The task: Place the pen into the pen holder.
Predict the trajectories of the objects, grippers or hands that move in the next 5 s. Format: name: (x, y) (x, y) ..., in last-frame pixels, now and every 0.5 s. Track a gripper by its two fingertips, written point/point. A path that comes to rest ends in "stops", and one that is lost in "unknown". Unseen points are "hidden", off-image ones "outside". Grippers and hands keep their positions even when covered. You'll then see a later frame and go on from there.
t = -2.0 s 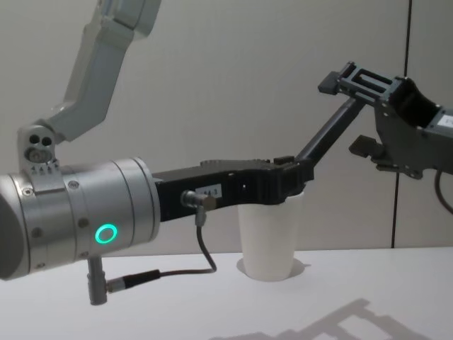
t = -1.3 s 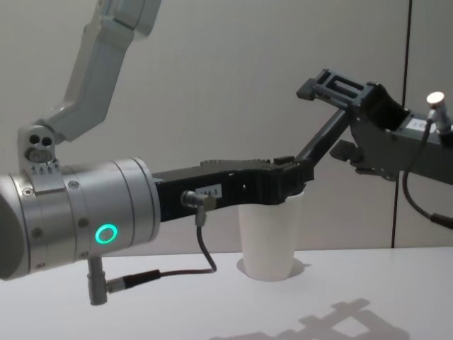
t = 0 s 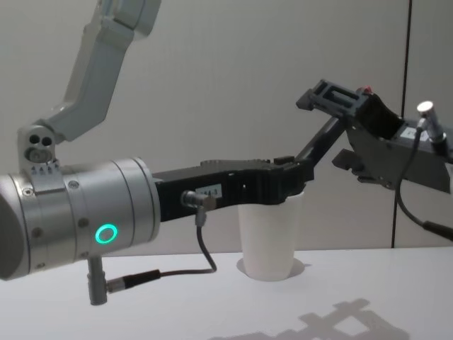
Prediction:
black marker pen with red ends: (321, 144) (321, 144) (322, 147) (324, 152) (325, 153) (332, 147) (355, 130) (366, 109) (357, 102) (339, 108) (319, 118)
left gripper: (308, 170)/(289, 165) (308, 170)/(289, 165) (309, 171)/(290, 166) (314, 170)/(285, 165) (327, 171)/(276, 165) (335, 172)/(267, 165) stops
right gripper: (304, 103)/(340, 160) (312, 113)/(336, 151) (321, 123)/(331, 138) (322, 125)/(332, 139) (323, 125)/(332, 139) (330, 120)/(339, 134) (355, 103)/(364, 116) (366, 83)/(376, 95) (355, 77)/(365, 87) (335, 83)/(345, 90) (315, 93)/(325, 97)

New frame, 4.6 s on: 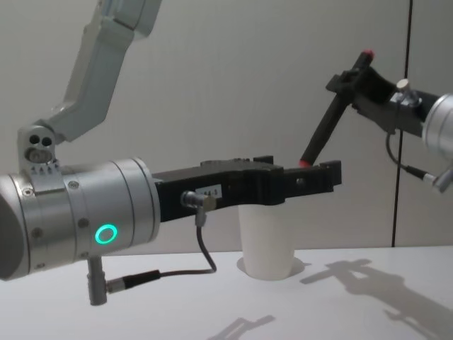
black marker pen with red ends: (336, 109) (317, 119) (303, 122) (293, 129) (288, 196) (289, 211) stops
left gripper: (335, 172)/(267, 165) (335, 172)/(267, 165) (335, 172)/(267, 165) (335, 172)/(267, 165) (335, 172)/(267, 165) (335, 172)/(267, 165) (335, 172)/(267, 165) (335, 172)/(267, 165) (335, 172)/(267, 165) (323, 176)/(255, 166) (293, 177)/(226, 164)
right gripper: (332, 85)/(342, 91) (312, 94)/(323, 97) (296, 100)/(306, 100) (285, 107)/(296, 106) (283, 116)/(300, 117) (278, 120)/(307, 122) (269, 121)/(318, 123) (268, 122)/(319, 124) (276, 115)/(328, 118) (288, 117)/(341, 120) (311, 134)/(367, 135)

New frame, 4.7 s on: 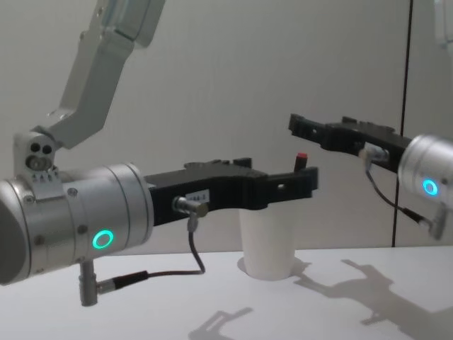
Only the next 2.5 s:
left gripper: (313, 178)/(245, 167) (277, 176)/(209, 160) (240, 174)/(173, 154) (226, 173)/(159, 151) stops
right gripper: (294, 123)/(348, 125) (326, 144)/(384, 143) (358, 166)/(419, 162) (378, 179)/(441, 173) (391, 186)/(452, 178) (391, 186)/(452, 178)

